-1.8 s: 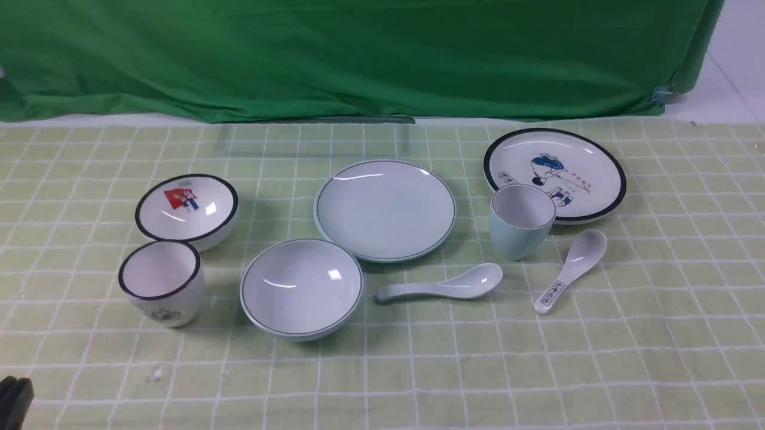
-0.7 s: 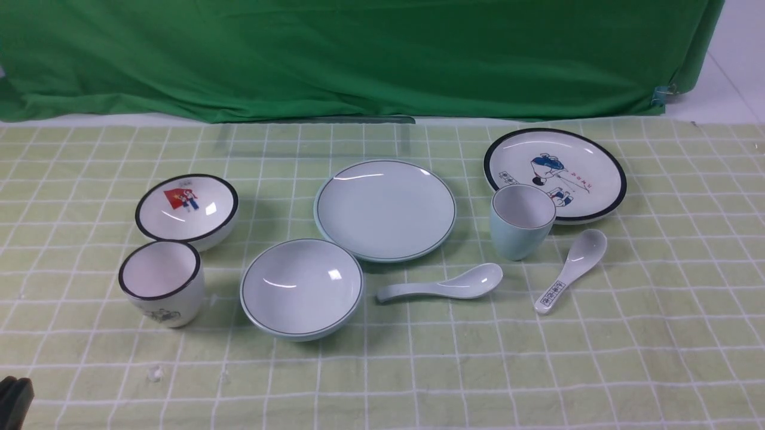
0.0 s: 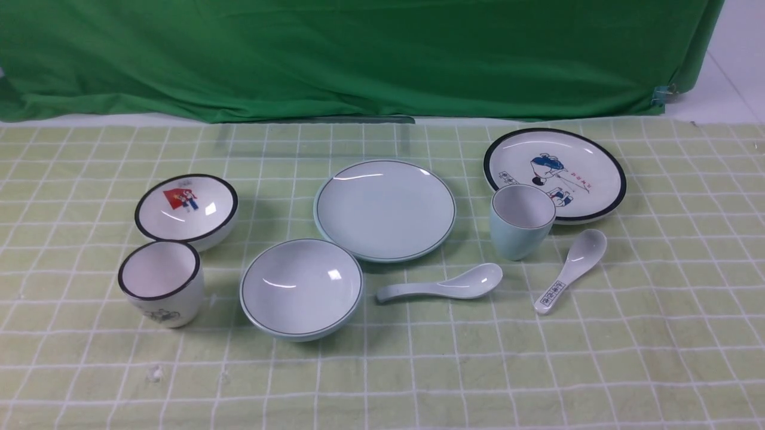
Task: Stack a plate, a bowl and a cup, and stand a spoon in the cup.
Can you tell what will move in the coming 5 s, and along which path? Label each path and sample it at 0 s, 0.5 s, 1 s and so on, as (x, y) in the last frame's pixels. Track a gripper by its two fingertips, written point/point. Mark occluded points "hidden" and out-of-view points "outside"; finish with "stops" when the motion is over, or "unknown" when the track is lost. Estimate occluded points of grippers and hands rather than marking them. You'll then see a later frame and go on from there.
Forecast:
pale blue bowl: (301, 290) (301, 290) (301, 290) (301, 290) (301, 290) (356, 215) (387, 197) stops
pale blue cup: (522, 221) (522, 221) (522, 221) (522, 221) (522, 221) (522, 221) (522, 221) (522, 221) (532, 212) (428, 177) (398, 188)
robot's left gripper: outside outside outside (260, 214)/(278, 218) (260, 268)/(295, 277) (315, 184)/(317, 184) (346, 175)/(348, 175) (309, 127)/(338, 133) (179, 137)/(200, 143) (91, 400)/(91, 400) (109, 376)/(109, 376)
robot's right gripper: outside outside outside (644, 386)/(645, 386) (630, 370)/(631, 369) (626, 364)/(629, 362) (611, 351)/(622, 345) (540, 217)/(571, 206) (538, 233)/(546, 231) (426, 172)/(431, 168) (401, 195)/(417, 187)

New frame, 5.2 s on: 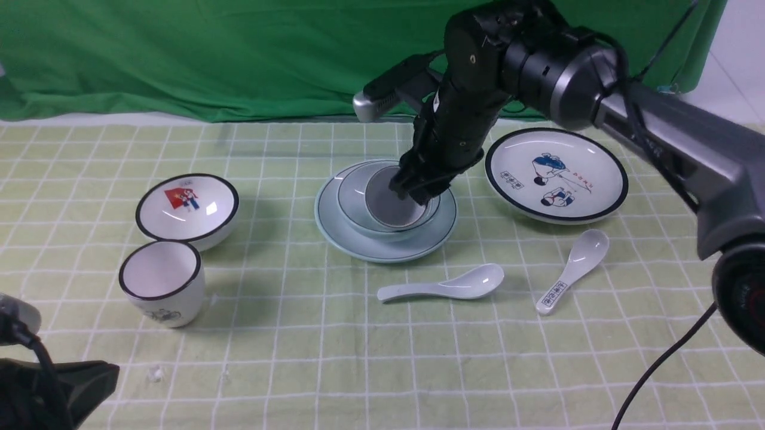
pale blue cup: (397, 197) (390, 197) (390, 194) (384, 187) stops
plain pale ceramic spoon: (445, 284) (445, 284) (445, 284) (445, 284) (445, 284) (422, 238) (395, 180) (367, 122) (372, 159) stops
robot's left gripper: (111, 379)/(111, 379) (111, 379)/(111, 379) (114, 360)/(114, 360) (114, 358)/(114, 358) (115, 357)/(115, 357) (116, 358)/(117, 358) (117, 353)/(117, 353) stops
robot's right gripper: (414, 206)/(435, 191) (438, 210)/(450, 199) (379, 188)/(380, 187) (386, 194)/(388, 192) (438, 264)/(452, 242) (404, 318)/(414, 292) (342, 176)/(352, 166) (340, 104)/(355, 96) (451, 14)/(452, 13) (619, 192)/(621, 191) (639, 411)/(641, 409)

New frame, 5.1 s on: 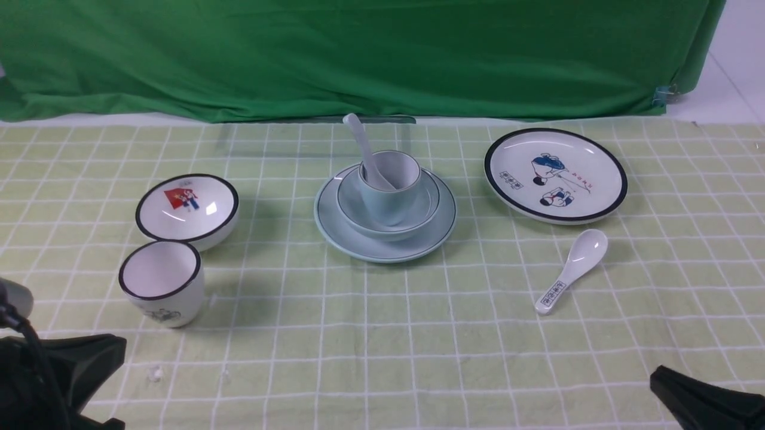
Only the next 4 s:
robot's left gripper: (117, 350)/(117, 350) (116, 350)/(117, 350) (116, 349)/(116, 349) (116, 349)/(116, 349) (69, 343)/(69, 343) (35, 396)/(35, 396) stops
robot's right gripper: (654, 394)/(655, 393) outside outside outside outside outside stops

